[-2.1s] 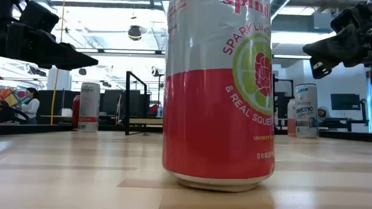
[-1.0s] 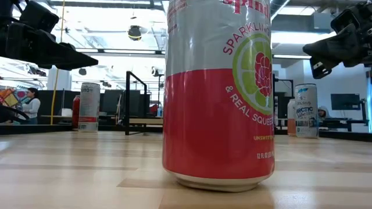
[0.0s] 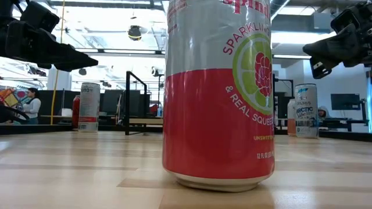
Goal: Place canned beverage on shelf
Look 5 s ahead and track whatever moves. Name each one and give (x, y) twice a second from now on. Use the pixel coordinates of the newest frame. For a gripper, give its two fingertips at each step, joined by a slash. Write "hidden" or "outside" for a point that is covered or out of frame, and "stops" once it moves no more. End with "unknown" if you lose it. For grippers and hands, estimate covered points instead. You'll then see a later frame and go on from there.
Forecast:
robot's left gripper: (97, 60)/(88, 58) (97, 65)/(91, 49) (99, 49)/(95, 32) (97, 31)/(93, 17) (103, 39)/(101, 30) (120, 49)/(118, 43) (121, 53)/(121, 46) stops
robot's right gripper: (300, 56)/(298, 57) (300, 53)/(298, 55) (301, 19)/(299, 21) (277, 8)/(276, 10) (233, 9)/(232, 12) (218, 1)/(212, 12) (214, 22)/(207, 34) (213, 48)/(206, 57) (209, 53)/(206, 62) (209, 79)/(206, 83) (206, 67)/(204, 74)

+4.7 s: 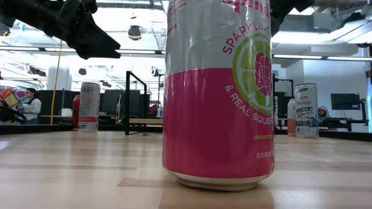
robot's right gripper: (207, 81)/(204, 85) (208, 68)/(205, 76) (210, 71)/(207, 77) (226, 32)/(219, 39) (225, 47)/(223, 51) (226, 69)/(227, 71) (228, 84)/(230, 86) (230, 88)/(231, 90) (232, 89)/(234, 91) (231, 86)/(234, 89) (231, 69)/(234, 71)

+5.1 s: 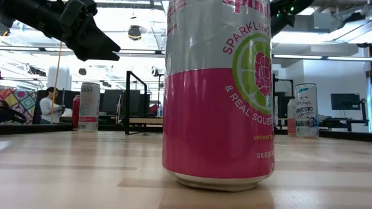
white Celsius Peach Vibe can: (89, 107) (89, 107) (89, 107) (89, 107) (89, 107) (89, 107) (89, 107) (91, 107) (81, 88) (85, 75) (79, 85)
robot's left gripper: (120, 56)/(120, 49) (120, 56)/(120, 49) (119, 57)/(118, 50) (101, 37)/(109, 35) (91, 66)/(102, 67) (91, 81)/(102, 82) (89, 87)/(100, 89) (90, 90)/(97, 91) (88, 72)/(87, 64) (104, 50)/(79, 43) (100, 62)/(64, 60)
robot's right gripper: (231, 63)/(233, 66) (225, 34)/(225, 45) outside/(217, 20) outside/(222, 9) (238, 0)/(221, 15) (242, 7)/(225, 20) (243, 10)/(226, 23) (244, 11)/(226, 24) (240, 15)/(225, 27) stops

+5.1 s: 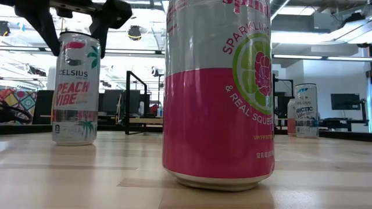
white Celsius Peach Vibe can: (77, 88) (80, 88) (80, 88) (80, 88) (80, 88) (80, 88) (89, 81) (126, 55) (149, 76) (166, 92) (167, 93)
robot's left gripper: (100, 65)/(62, 63) (105, 57)/(64, 52) (110, 31)/(77, 18) (104, 33)/(111, 13) (99, 44)/(105, 27) (92, 59)/(95, 46) (92, 57)/(92, 47) (133, 23)/(134, 10) (161, 54)/(165, 49) (163, 75)/(167, 71) (163, 75)/(170, 69)
robot's right gripper: (238, 15)/(224, 27) (239, 15)/(224, 27) (239, 15)/(224, 27) (240, 16)/(225, 28) (241, 14)/(225, 27) (243, 13)/(226, 26) (244, 14)/(227, 27) (250, 10)/(234, 23) (253, 6)/(240, 17) (263, 9)/(254, 18) (265, 13)/(257, 22)

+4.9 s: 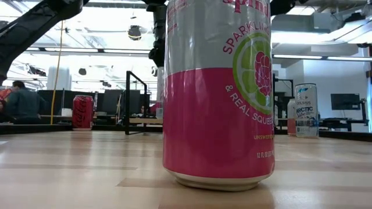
robot's left gripper: (163, 75)/(170, 69) (157, 62)/(164, 57) (125, 1)/outside (98, 7)/outside (91, 30)/(94, 14) (97, 61)/(103, 51) (98, 69)/(104, 59) (98, 69)/(103, 61) (97, 71)/(103, 62) (99, 73)/(104, 65) (99, 74)/(104, 66)
robot's right gripper: (266, 14)/(258, 22) (262, 14)/(255, 24) (214, 25)/(214, 31) (189, 39)/(193, 47) (165, 60)/(172, 64) (161, 61)/(169, 66) (160, 65)/(167, 70) (158, 62)/(165, 69) (159, 64)/(166, 69) (156, 83)/(164, 86) (158, 76)/(166, 80)

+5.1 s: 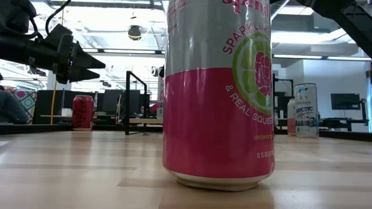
robot's right gripper: (158, 76)/(166, 80) (159, 77)/(165, 80) (176, 59)/(179, 63) (193, 54)/(193, 58) (196, 61)/(196, 66) (197, 67)/(197, 71) (198, 66)/(199, 69) (207, 71)/(208, 73) (206, 77)/(208, 80) (206, 78)/(208, 81) (206, 84)/(209, 87)

